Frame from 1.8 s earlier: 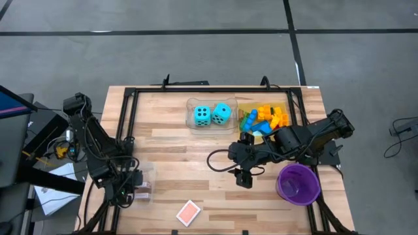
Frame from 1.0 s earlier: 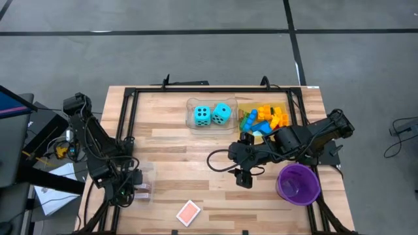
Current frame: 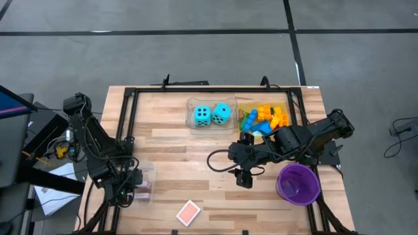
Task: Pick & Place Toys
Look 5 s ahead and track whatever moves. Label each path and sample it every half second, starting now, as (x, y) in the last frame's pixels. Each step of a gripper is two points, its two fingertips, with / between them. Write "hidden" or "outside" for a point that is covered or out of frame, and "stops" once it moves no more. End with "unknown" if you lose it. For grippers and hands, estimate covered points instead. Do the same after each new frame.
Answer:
robot's left gripper: (137, 184)/(137, 187) (138, 184)/(137, 188) (138, 182)/(138, 190) (138, 182)/(137, 189) (138, 181)/(136, 190) (138, 183)/(136, 192) (144, 184)/(142, 192) (166, 185)/(163, 194) (181, 196)/(176, 209) (183, 211)/(178, 227) (185, 211)/(184, 225)
robot's right gripper: (229, 171)/(230, 156) (229, 171)/(230, 156) (229, 171)/(230, 156) (229, 171)/(230, 156) (229, 172)/(230, 156) (229, 171)/(230, 156) (228, 171)/(230, 155) (230, 169)/(233, 154) (237, 170)/(239, 155) (244, 173)/(246, 158) (249, 167)/(250, 151)

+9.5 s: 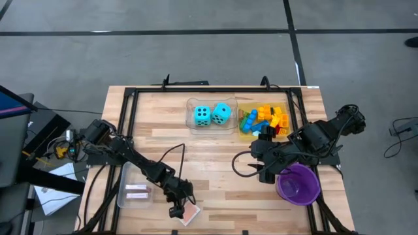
robot's left gripper: (180, 205)/(181, 220) (182, 208)/(183, 223) (182, 211)/(183, 224) (183, 212)/(183, 226) (181, 206)/(183, 220) (184, 205)/(185, 220) (185, 206)/(184, 227) (182, 206)/(184, 226) (183, 205)/(186, 224) (182, 204)/(186, 222) (184, 200)/(187, 213)
robot's right gripper: (248, 164)/(249, 148) (248, 164)/(249, 148) (248, 164)/(250, 148) (248, 164)/(250, 148) (248, 164)/(250, 148) (248, 164)/(250, 148) (248, 164)/(250, 148) (248, 166)/(250, 150) (246, 167)/(247, 151) (243, 164)/(245, 149) (239, 159)/(240, 144)

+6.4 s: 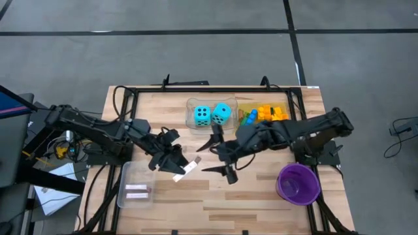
red playing card box: (187, 169) (186, 166) (186, 167) (186, 168) (193, 167) (200, 166) (206, 166) (205, 162) (190, 163) (172, 164) (154, 166)
robot's left gripper: (191, 168)/(185, 173) (192, 165)/(185, 169) (191, 166)/(184, 169) (190, 167)/(182, 171) (182, 177)/(174, 184) (186, 158)/(183, 169) (197, 156)/(197, 168) (199, 152)/(200, 163) (203, 150)/(204, 157) (196, 155)/(196, 157) (150, 164)/(150, 167)
robot's right gripper: (202, 170)/(198, 152) (197, 172)/(191, 155) (196, 168)/(193, 159) (195, 166)/(194, 163) (208, 165)/(208, 162) (210, 161)/(210, 158) (211, 158)/(211, 156) (210, 155)/(210, 153) (210, 155)/(210, 152) (207, 159)/(208, 149) (209, 159)/(210, 146)

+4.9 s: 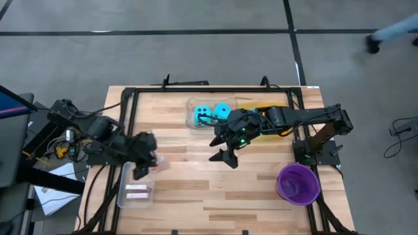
red playing card box: (157, 166) (144, 169) (137, 173) (138, 177) stops
robot's left gripper: (159, 162)/(159, 165) (136, 169)/(136, 172) (136, 172)/(136, 175) (140, 176)/(139, 178) (139, 175)/(139, 178) (140, 176)/(140, 179) (140, 176)/(139, 179) (139, 175)/(139, 178) (140, 176)/(140, 178) (139, 175)/(139, 179) (137, 176)/(137, 181)

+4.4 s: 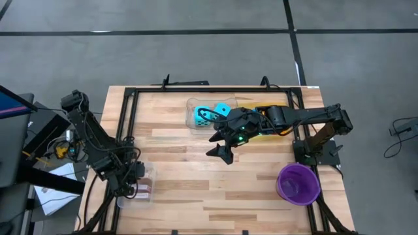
robot's left gripper: (139, 175)/(139, 178) (137, 177)/(137, 181) (138, 175)/(138, 181) (141, 176)/(140, 182) (158, 165)/(158, 168) (175, 144)/(175, 144) (164, 139)/(164, 139) (166, 143)/(166, 143) stops
robot's right gripper: (206, 154)/(209, 141) (206, 154)/(209, 141) (206, 154)/(209, 141) (206, 152)/(209, 140) (211, 154)/(214, 142) (213, 159)/(217, 147) (210, 162)/(215, 150) (208, 161)/(214, 150) (207, 160)/(213, 150) (207, 160)/(213, 149) (201, 142)/(204, 132)

